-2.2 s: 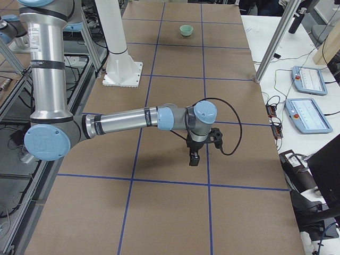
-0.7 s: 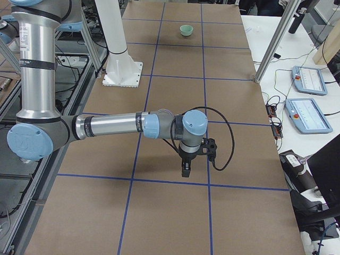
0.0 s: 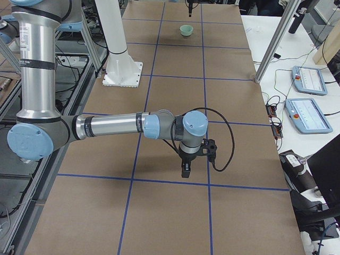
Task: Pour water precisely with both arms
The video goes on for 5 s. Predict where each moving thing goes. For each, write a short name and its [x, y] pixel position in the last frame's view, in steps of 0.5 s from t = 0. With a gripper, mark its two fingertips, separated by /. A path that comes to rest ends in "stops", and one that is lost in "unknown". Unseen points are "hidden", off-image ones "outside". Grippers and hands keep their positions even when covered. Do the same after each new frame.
green bowl: [186, 30] [186, 30] [186, 30] [188, 31] [189, 40] [190, 53] [188, 64] [184, 71] [187, 71] [191, 71] [193, 71]
robot's left gripper: [190, 13]/[190, 18] [188, 21]/[187, 25] [188, 25]/[187, 29] [189, 28]/[189, 29] [195, 33]/[195, 34] [193, 48]/[193, 48] [187, 60]/[187, 61] [183, 66]/[183, 66] [186, 68]/[186, 68] [191, 66]/[191, 66] [191, 66]/[191, 67]

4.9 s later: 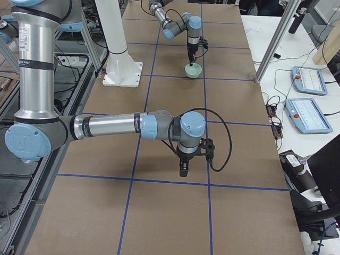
robot's left gripper: [191, 66]/[191, 66] [191, 67]/[191, 67] [191, 68]/[191, 68] [188, 68]/[190, 71] [189, 54]/[193, 59] [187, 31]/[188, 36] [187, 27]/[187, 33] [187, 27]/[187, 33] [188, 28]/[188, 34] stops
robot's right gripper: [183, 155]/[182, 173] [183, 155]/[182, 173] [183, 155]/[182, 173] [183, 154]/[182, 173] [185, 149]/[185, 167] [186, 138]/[189, 156] [183, 119]/[191, 133] [187, 114]/[195, 126] [187, 118]/[196, 128] [188, 122]/[196, 132] [191, 120]/[199, 131]

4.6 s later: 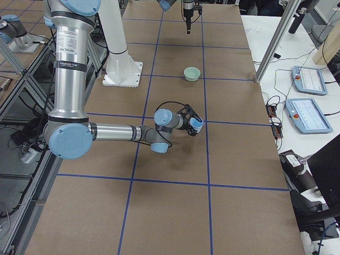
light blue cup: [196, 125] [197, 124] [197, 124] [199, 120] [202, 108] [205, 96] [203, 86] [196, 77] [194, 72] stops
robot's right gripper: [188, 121]/[196, 131] [192, 120]/[200, 131] [194, 119]/[201, 129] [196, 118]/[202, 127] [200, 113]/[206, 121] [205, 95]/[211, 102] [202, 82]/[208, 88] [195, 74]/[200, 77] [194, 72]/[200, 72] [192, 73]/[199, 71] [192, 74]/[199, 70]

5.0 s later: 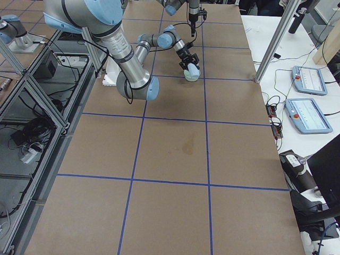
light blue cup: [194, 70] [194, 70] [194, 69] [194, 68] [194, 68] [193, 72] [191, 86] [188, 109] [186, 131] [184, 135] [183, 139]
robot's right gripper: [192, 74]/[199, 70] [193, 73]/[200, 69] [192, 74]/[200, 69] [192, 73]/[199, 68] [192, 70]/[199, 66] [190, 71]/[197, 69] [194, 82]/[200, 85] [192, 110]/[199, 117] [184, 127]/[190, 135] [182, 134]/[188, 142] [182, 134]/[187, 143]

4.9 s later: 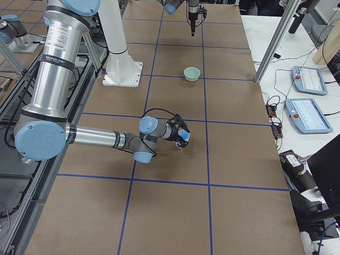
robot's left gripper: [192, 31]/[193, 37] [192, 31]/[193, 37] [192, 31]/[193, 37] [192, 31]/[193, 37] [192, 31]/[193, 37] [193, 31]/[193, 37] [190, 43]/[191, 49] [191, 56]/[192, 61] [191, 63]/[192, 69] [191, 68]/[191, 71] [195, 67]/[195, 67]
robot's right gripper: [182, 134]/[187, 143] [181, 136]/[187, 145] [180, 137]/[187, 147] [180, 135]/[187, 147] [178, 131]/[186, 143] [180, 131]/[188, 143] [184, 135]/[191, 149] [191, 137]/[195, 153] [193, 143]/[196, 159] [190, 148]/[193, 165] [189, 151]/[191, 168]

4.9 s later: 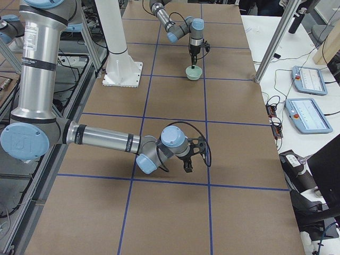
green bowl: [194, 73] [192, 57] [190, 42] [188, 31] [185, 31] stops
robot's left gripper: [193, 69]/[193, 69] [200, 51]/[200, 51] [196, 33]/[196, 33] [188, 28]/[188, 29] [186, 28]/[186, 28] [189, 24]/[188, 26] [196, 19]/[195, 21] [200, 12]/[198, 16] [200, 3]/[200, 8] [199, 0]/[199, 4] outside/[198, 1]
robot's right gripper: [189, 151]/[191, 167] [189, 154]/[191, 171] [191, 153]/[192, 170] [191, 153]/[193, 170] [192, 152]/[194, 169] [193, 150]/[196, 167] [205, 147]/[208, 163] [216, 144]/[220, 160] [215, 146]/[218, 162] stops

